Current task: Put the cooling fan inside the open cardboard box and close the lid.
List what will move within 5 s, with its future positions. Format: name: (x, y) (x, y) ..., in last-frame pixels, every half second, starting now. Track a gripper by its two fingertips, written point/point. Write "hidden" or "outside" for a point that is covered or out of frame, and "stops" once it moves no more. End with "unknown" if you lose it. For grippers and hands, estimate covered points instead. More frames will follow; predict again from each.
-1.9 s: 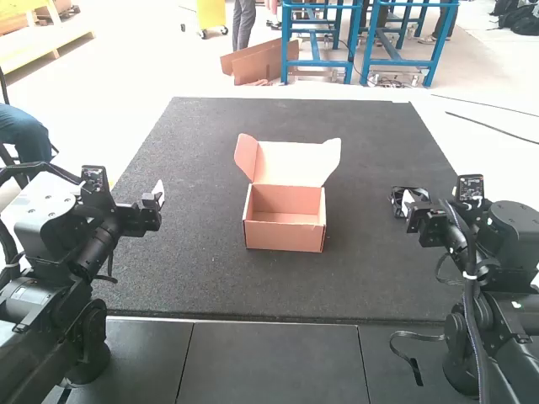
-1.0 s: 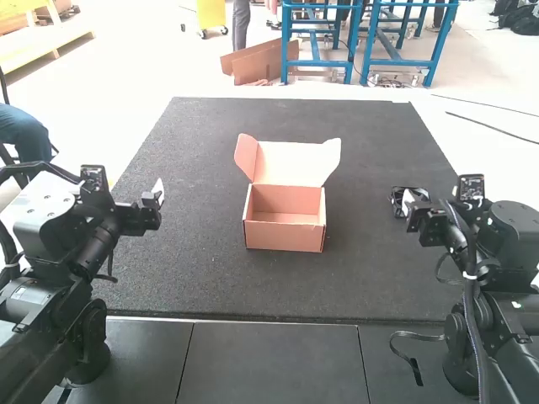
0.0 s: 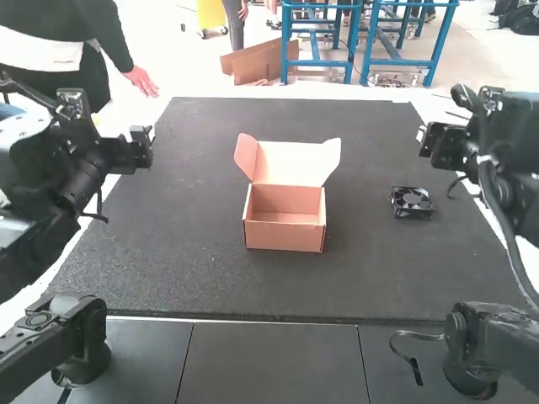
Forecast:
black cooling fan: (412, 203) (412, 203) (412, 203) (412, 203) (412, 203) (412, 203) (412, 203) (414, 199) (417, 192) (406, 161) (355, 145)
robot's left gripper: (101, 124)/(152, 124) (112, 132)/(161, 135) (122, 146)/(168, 153) (130, 141)/(176, 148) (131, 143)/(177, 150) (133, 144)/(178, 151) (132, 139)/(177, 146) (132, 141)/(177, 148) (131, 139)/(177, 146) (135, 150)/(179, 157) (132, 157)/(177, 165)
robot's right gripper: (424, 134)/(470, 138) (429, 128)/(474, 134) (455, 164)/(502, 167) (436, 187)/(474, 192) (430, 191)/(465, 196) (427, 195)/(461, 200) (425, 196)/(459, 201) (434, 203)/(441, 204) (433, 204)/(433, 204) (445, 153)/(445, 153) (367, 147)/(367, 147)

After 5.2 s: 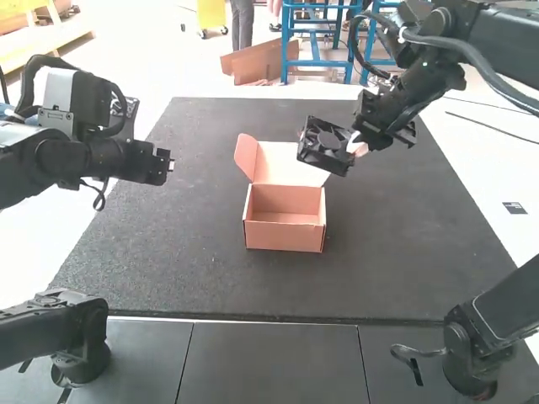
black cooling fan: (327, 146) (290, 178) (284, 189) (286, 199) (288, 210) (290, 220) stops
robot's left gripper: (128, 157)/(173, 164) (123, 156)/(170, 163) (123, 157)/(170, 164) (123, 155)/(170, 162) (136, 153)/(180, 160) (161, 143)/(201, 149) (188, 146)/(224, 151) (205, 151)/(240, 156) (211, 144)/(245, 148) (222, 146)/(256, 150) (222, 147)/(256, 151)
robot's right gripper: (350, 152)/(350, 152) (312, 180)/(312, 180) (303, 189)/(303, 189) (305, 206)/(307, 206) (274, 172)/(307, 182) (313, 115)/(347, 120) (322, 125)/(356, 124) (317, 139)/(350, 138) (320, 137)/(349, 138) (324, 140)/(345, 142) (333, 142)/(336, 142)

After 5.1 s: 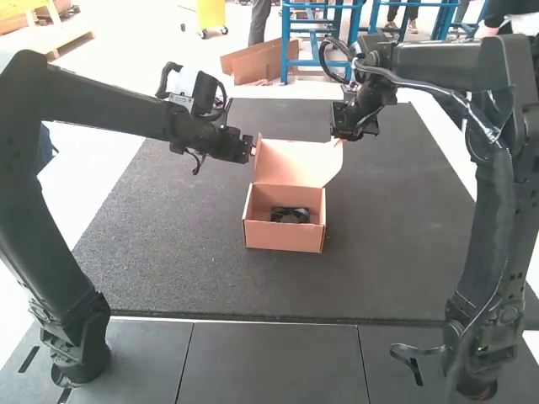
cardboard box with hinged lid: (290, 194) (289, 193) (287, 192) (286, 192) (285, 195) (285, 200) (285, 207) (285, 210) stops
robot's left gripper: (222, 148)/(256, 152) (222, 149)/(255, 153) (219, 151)/(253, 156) (219, 143)/(254, 148) (218, 159)/(253, 165) (214, 170)/(249, 176) (208, 175)/(243, 182) (200, 163)/(237, 170) (203, 127)/(241, 132) (239, 134)/(275, 141) (246, 151)/(281, 161)
robot's right gripper: (334, 142)/(334, 142) (336, 146)/(336, 146) (325, 151)/(325, 151) (327, 163)/(327, 163) (323, 175)/(323, 175) (318, 193)/(318, 193) (323, 209)/(323, 209) (302, 199)/(336, 196) (328, 134)/(364, 137) (374, 121)/(414, 124) (384, 117)/(426, 122)

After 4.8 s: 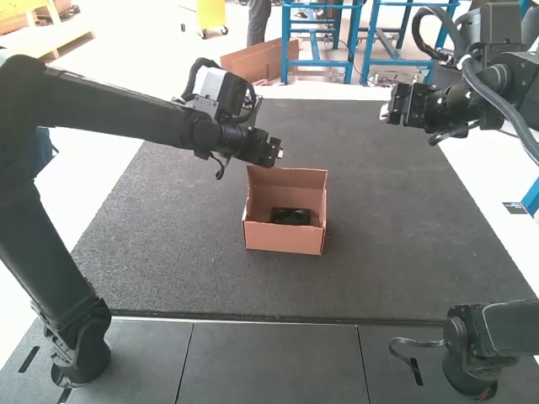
robot's left gripper: (247, 143)/(282, 152) (240, 166)/(274, 178) (237, 174)/(271, 187) (233, 199)/(265, 214) (232, 154)/(268, 168) (195, 88)/(237, 96) (165, 111)/(208, 125) (146, 133)/(192, 155) (156, 158)/(199, 181) (131, 177)/(175, 188) (115, 184)/(161, 190)
robot's right gripper: (384, 116)/(426, 121) (383, 117)/(424, 122) (381, 117)/(422, 122) (380, 117)/(420, 122) (380, 117)/(420, 123) (381, 102)/(421, 107) (394, 106)/(437, 110) (409, 134)/(456, 133) (402, 172)/(449, 165) (401, 179)/(446, 175) (398, 189)/(442, 186)

